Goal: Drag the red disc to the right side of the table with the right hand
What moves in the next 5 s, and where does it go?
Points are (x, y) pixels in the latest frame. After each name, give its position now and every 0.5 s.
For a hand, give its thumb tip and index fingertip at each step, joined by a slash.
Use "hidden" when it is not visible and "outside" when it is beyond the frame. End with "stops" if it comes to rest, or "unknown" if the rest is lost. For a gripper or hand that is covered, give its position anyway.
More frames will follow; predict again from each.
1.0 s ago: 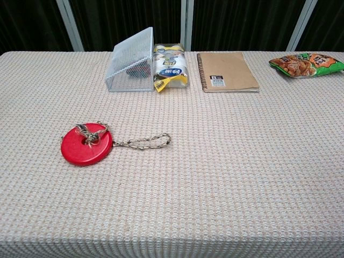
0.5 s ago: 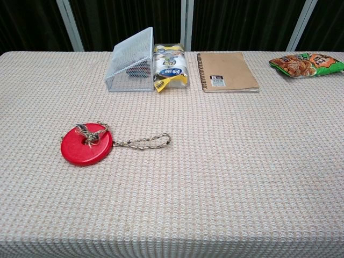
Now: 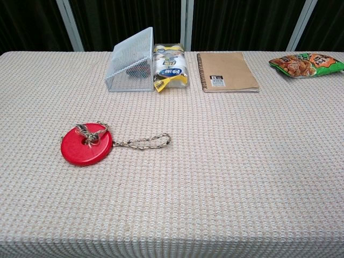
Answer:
red disc with rope: (87, 144) (87, 144) (87, 144) (87, 144) (87, 144) (93, 145) (109, 148) (138, 149) (284, 134) (336, 134) (336, 134)
robot hand: outside (297, 121)/(269, 75) (208, 143)/(176, 103) (175, 151)/(154, 124) (167, 150)/(156, 142) (177, 139)/(173, 143) (200, 114)/(195, 117) (303, 85)/(297, 89) outside outside (340, 45)/(332, 47)

